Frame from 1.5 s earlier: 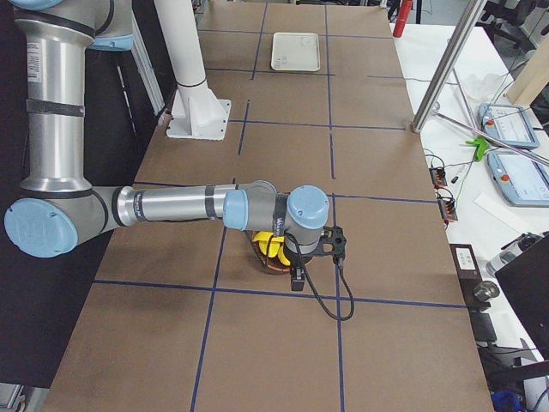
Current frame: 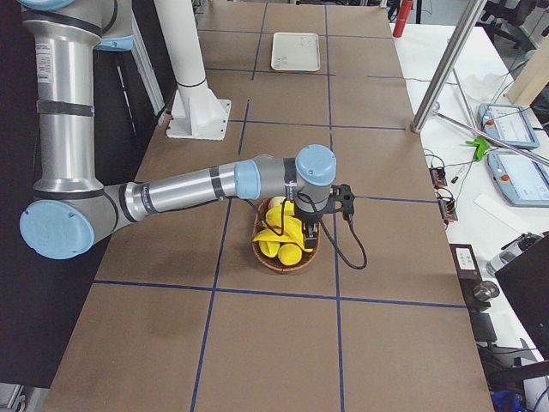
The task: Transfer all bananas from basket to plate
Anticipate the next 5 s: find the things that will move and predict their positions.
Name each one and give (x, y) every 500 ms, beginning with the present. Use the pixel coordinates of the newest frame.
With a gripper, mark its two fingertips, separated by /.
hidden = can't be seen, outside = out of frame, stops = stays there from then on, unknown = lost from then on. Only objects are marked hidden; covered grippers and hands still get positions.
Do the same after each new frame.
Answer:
yellow banana: (297, 234) (297, 234) (297, 234) (297, 234) (297, 234) (297, 234) (297, 232) (298, 229) (306, 210) (314, 191) (321, 171)
robot's left gripper: outside/(296, 6) outside/(296, 6) (299, 0)/(296, 7) (299, 0)/(296, 7) (299, 0)/(296, 7) (299, 1)/(296, 8) (299, 2)/(296, 8) (299, 2)/(296, 8) (300, 2)/(297, 8) (313, 3)/(308, 10) (323, 4)/(319, 11)
robot's right gripper: (304, 215)/(307, 243) (304, 196)/(301, 221) (297, 202)/(289, 226) (290, 207)/(280, 229) (286, 215)/(277, 234) (284, 217)/(278, 232) (283, 220)/(279, 230) (287, 218)/(284, 227) (296, 204)/(293, 214) (306, 185)/(305, 195) (312, 163)/(311, 173)

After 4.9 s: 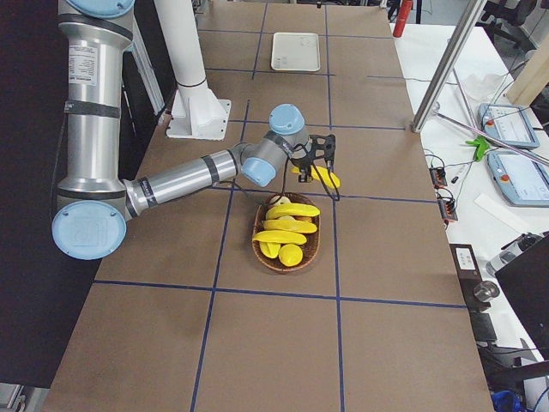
yellow banana: (321, 175) (321, 149) (321, 123) (320, 106) (316, 99) (312, 91) (308, 83) (305, 77) stops
robot's left gripper: (323, 3)/(318, 10) (325, 7)/(320, 12) (316, 23)/(313, 27) (308, 37)/(312, 39) (303, 49)/(312, 50) (305, 59)/(316, 59) (306, 66)/(319, 66) (307, 72)/(320, 72) (303, 78)/(317, 78) (303, 82)/(314, 82) (306, 84)/(311, 84)
robot's right gripper: (311, 168)/(311, 178) (314, 133)/(313, 143) (313, 109)/(311, 118) (310, 98)/(308, 108) (305, 92)/(304, 101) (302, 81)/(301, 90) (297, 74)/(297, 83) (294, 72)/(293, 81) stops

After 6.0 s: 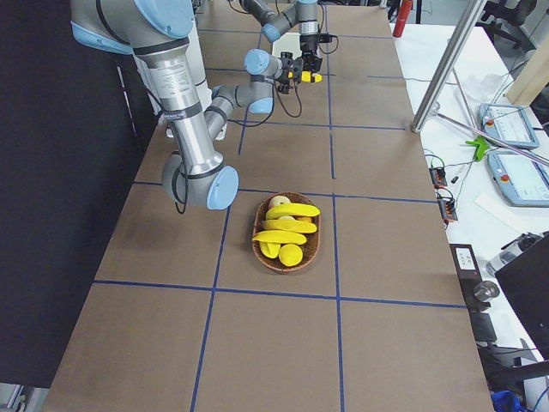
yellow banana: (305, 76) (302, 65) (301, 55) (301, 48) (301, 41) stops
robot's left gripper: (307, 83)/(312, 84) (310, 74)/(314, 75) (305, 55)/(308, 57) (306, 43)/(309, 45) (305, 40)/(307, 42) (304, 27)/(309, 30) stops
robot's right gripper: (294, 64)/(292, 86) (306, 93)/(303, 114) (311, 138)/(311, 159) (309, 169)/(311, 192) (308, 172)/(310, 195) (302, 186)/(304, 209) (280, 217)/(284, 241) (268, 227)/(272, 249) (269, 227)/(272, 248) (268, 234)/(271, 251) (269, 237)/(271, 246)

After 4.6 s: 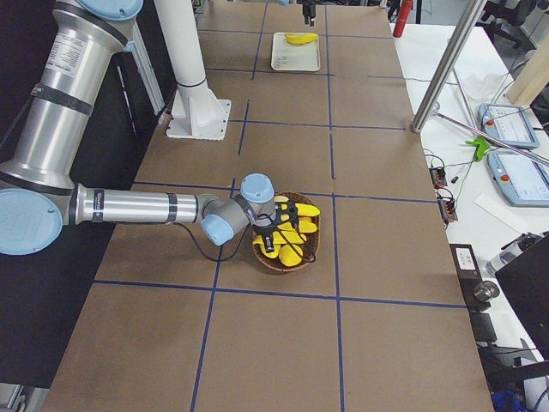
yellow banana: (280, 238) (281, 240) (291, 228) (305, 206) (320, 184) (326, 152) (323, 112) (319, 96) (315, 86) (311, 76) (310, 77)
curved yellow banana: (290, 226) (291, 228) (290, 230) (289, 234) (289, 237) stops
robot's left gripper: (306, 26)/(311, 28) (306, 26)/(311, 28) (306, 26)/(311, 28) (306, 26)/(311, 28) (311, 29)/(312, 29) (315, 47)/(319, 45) (314, 62)/(325, 58) (316, 70)/(331, 66) (313, 74)/(329, 70) (308, 80)/(323, 77) (309, 84)/(320, 81)
robot's right gripper: (268, 235)/(271, 249) (269, 238)/(270, 246) (278, 247)/(279, 256) (294, 235)/(295, 244) (309, 194)/(312, 202) (312, 153)/(314, 161) (308, 112)/(309, 120) (302, 82)/(302, 90) (296, 77)/(297, 85) stops

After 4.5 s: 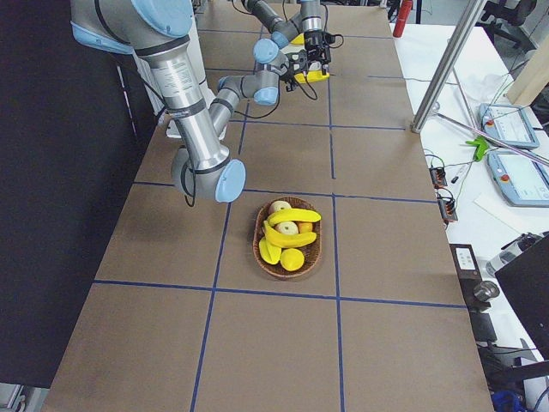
yellow banana: (311, 76) (310, 77) (309, 77) (309, 72) (308, 66) (308, 59) (306, 52) (303, 45) stops
robot's left gripper: (308, 80)/(323, 77) (309, 84)/(320, 81) (312, 84)/(317, 83) (313, 84)/(318, 83) (319, 79)/(324, 77) (315, 65)/(319, 64) (309, 48)/(312, 48) (306, 46)/(309, 47) (307, 34)/(312, 38) (312, 24)/(317, 27) (312, 25)/(318, 27)
robot's right gripper: (295, 77)/(296, 85) (295, 78)/(296, 85) (294, 76)/(295, 86) (292, 69)/(294, 90) (300, 87)/(300, 108) (313, 120)/(313, 139) (311, 154)/(315, 173) (310, 164)/(315, 184) (310, 165)/(316, 185) (305, 178)/(311, 198) (297, 199)/(303, 219)

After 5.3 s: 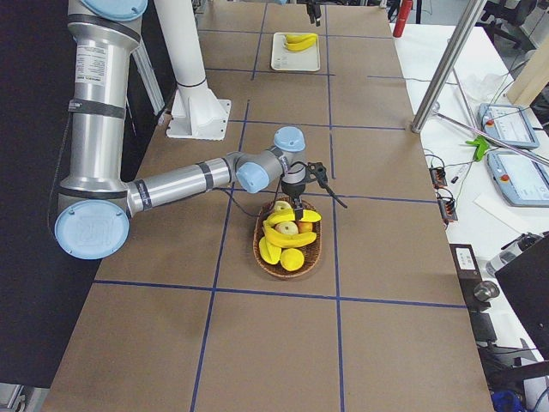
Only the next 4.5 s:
yellow banana: (293, 215) (293, 215) (293, 216) (293, 217) (293, 208) (294, 191) (299, 167) (305, 142) (311, 118) (307, 101)
robot's left gripper: (312, 25)/(317, 28) (312, 26)/(317, 29) (311, 28)/(315, 31) (310, 30)/(315, 32) (310, 30)/(315, 33) (309, 33)/(315, 35) (312, 44)/(319, 45) (313, 55)/(322, 54) (311, 66)/(321, 63) (304, 74)/(313, 70)
robot's right gripper: (293, 201)/(298, 219) (284, 207)/(289, 222) (280, 211)/(284, 224) (280, 216)/(282, 223) (280, 211)/(282, 218) (282, 188)/(284, 195) (290, 161)/(292, 168) (297, 131)/(299, 139) (295, 114)/(296, 122) (289, 98)/(290, 106)

